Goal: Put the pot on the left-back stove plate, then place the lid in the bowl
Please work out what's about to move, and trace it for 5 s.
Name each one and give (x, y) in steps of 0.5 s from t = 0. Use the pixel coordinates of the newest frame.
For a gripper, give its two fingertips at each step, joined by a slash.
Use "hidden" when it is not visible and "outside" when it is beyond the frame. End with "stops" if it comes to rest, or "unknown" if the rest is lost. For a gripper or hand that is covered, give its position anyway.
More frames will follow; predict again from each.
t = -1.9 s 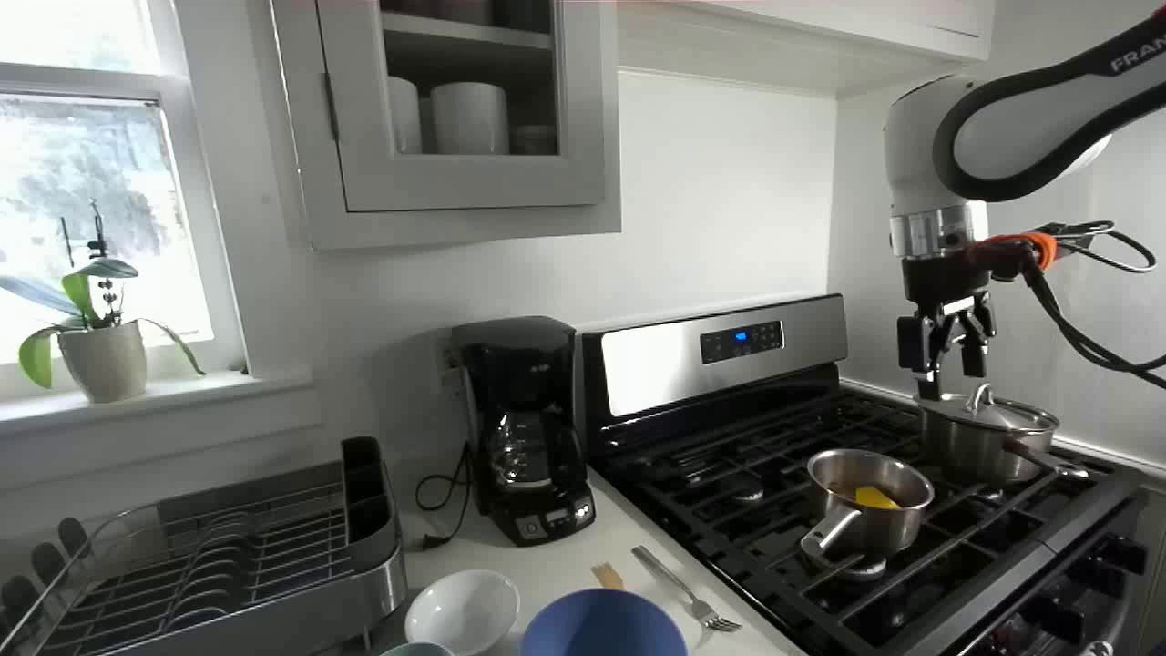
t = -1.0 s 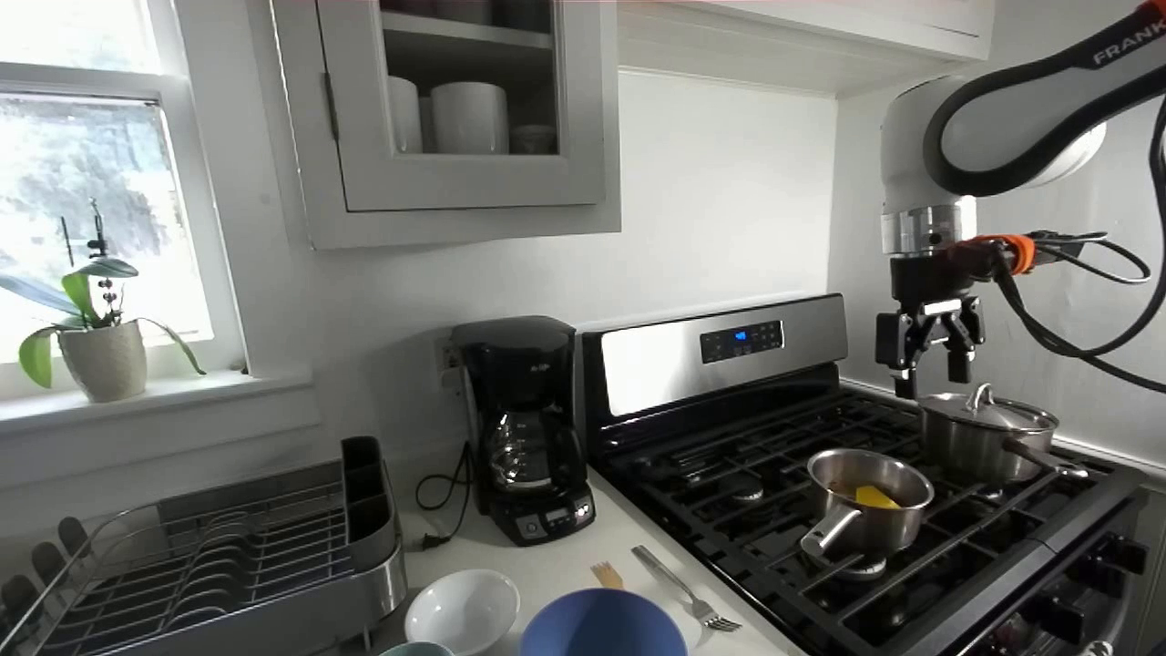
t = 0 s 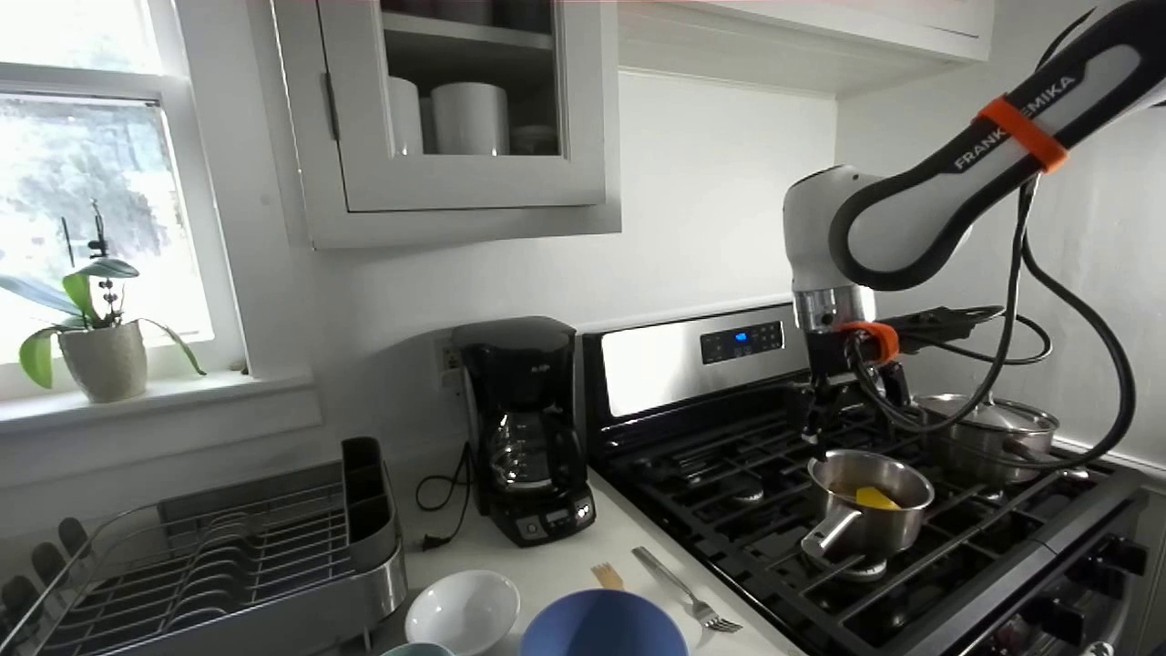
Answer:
small steel saucepan: (867, 505) (867, 505) (867, 505) (867, 505) (867, 505) (867, 495) (867, 467) (856, 449) (832, 443) (807, 437) (787, 435)
gripper: (883, 440)/(822, 456) (860, 452)/(803, 468) (855, 458)/(799, 474) (848, 477)/(793, 489) (835, 492)/(798, 500) (818, 496)/(812, 497) (817, 481)/(813, 482) (812, 431)/(809, 432) (796, 433)/(794, 435) (791, 440)/(789, 442) (760, 446)/(759, 448)

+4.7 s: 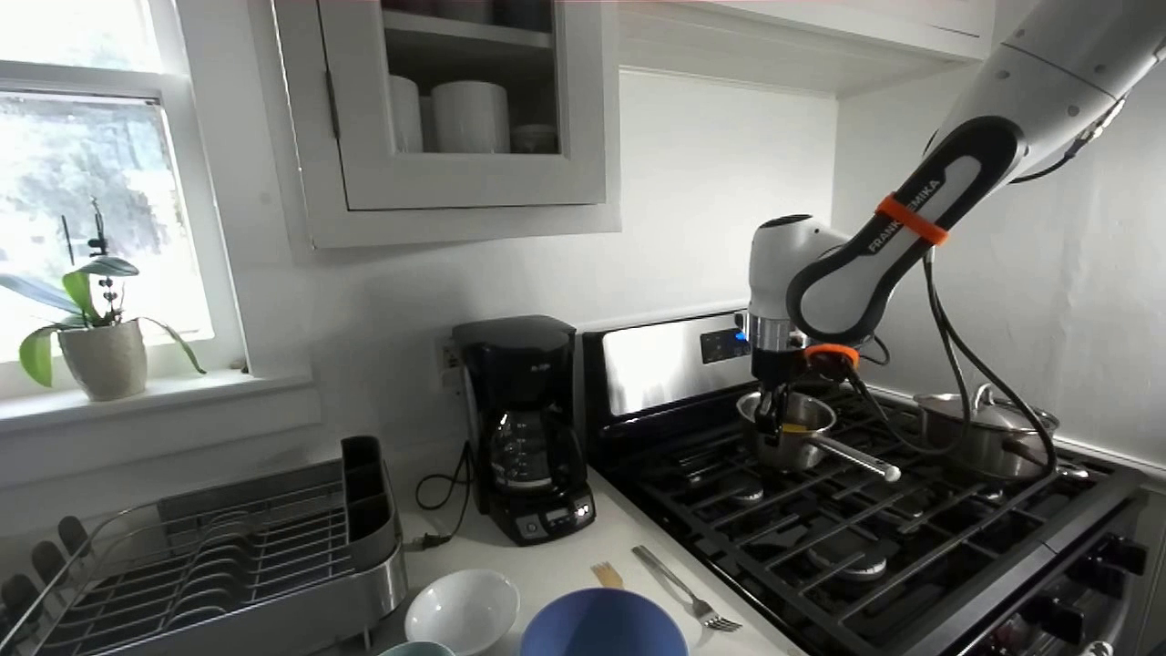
small steel saucepan: (796, 434) (779, 437) (765, 439) (760, 442) stops
gripper: (773, 443)/(772, 445) (755, 451)/(755, 453) (761, 451)/(762, 453) (755, 454)/(756, 456) (753, 459)/(754, 461) (736, 433)/(742, 449) (708, 412)/(717, 432) (695, 411)/(689, 429) (696, 416)/(687, 434) (705, 442)/(678, 460) (709, 459)/(675, 475)

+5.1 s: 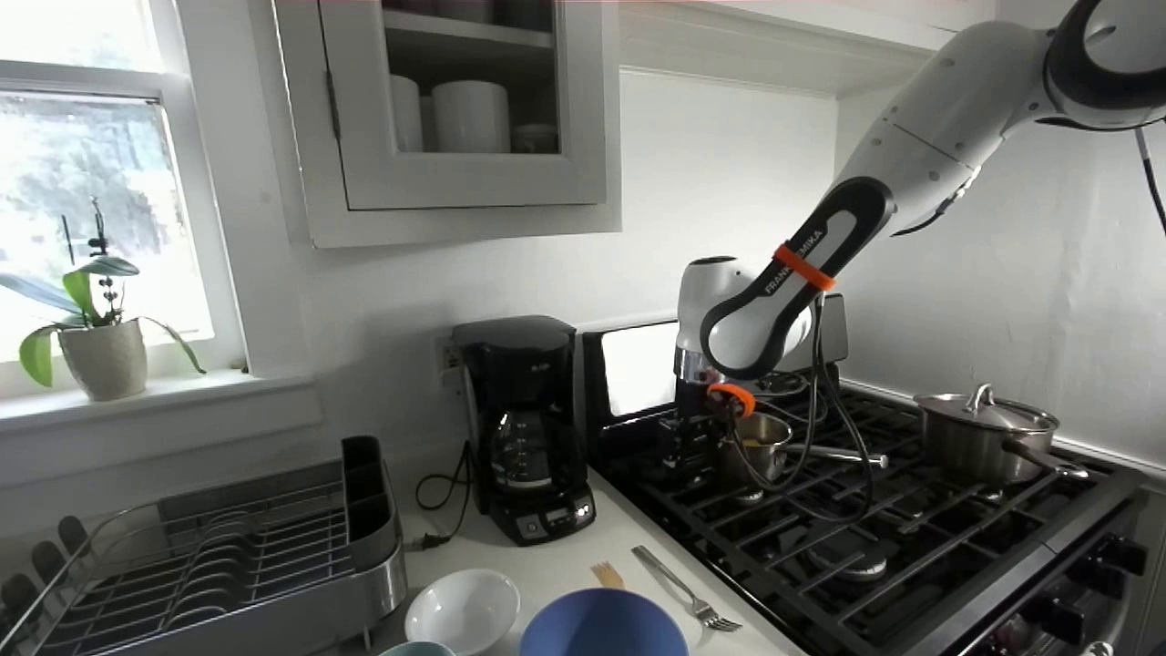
black lid with handle: (667, 470) (667, 470) (667, 470) (667, 470) (667, 470) (667, 470) (654, 459) (655, 466) (665, 481) (651, 495) (627, 508)
gripper: (709, 460)/(674, 476) (703, 470)/(671, 484) (701, 474)/(669, 488) (692, 477)/(669, 486) (689, 481)/(671, 489) (687, 483)/(673, 489) (676, 472)/(663, 477) (683, 474)/(669, 481) (717, 479)/(705, 487) (714, 486)/(711, 498) (694, 492)/(698, 505)

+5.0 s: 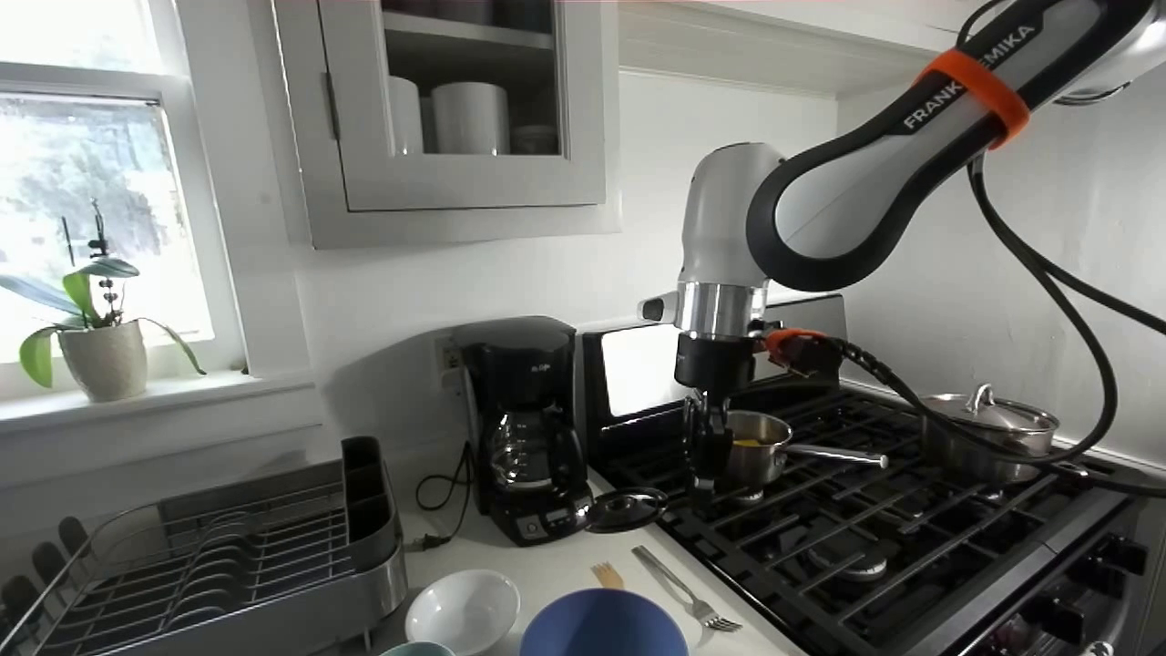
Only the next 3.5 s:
black lid with handle: (627, 508) (630, 551) (633, 593) (635, 633) (627, 648) stops
gripper: (694, 492)/(698, 505) (706, 538)/(714, 553) (716, 595)/(729, 613) (689, 596)/(700, 615) (660, 614)/(668, 636) (636, 594)/(650, 645) (685, 553)/(684, 596) (770, 496)/(754, 531)

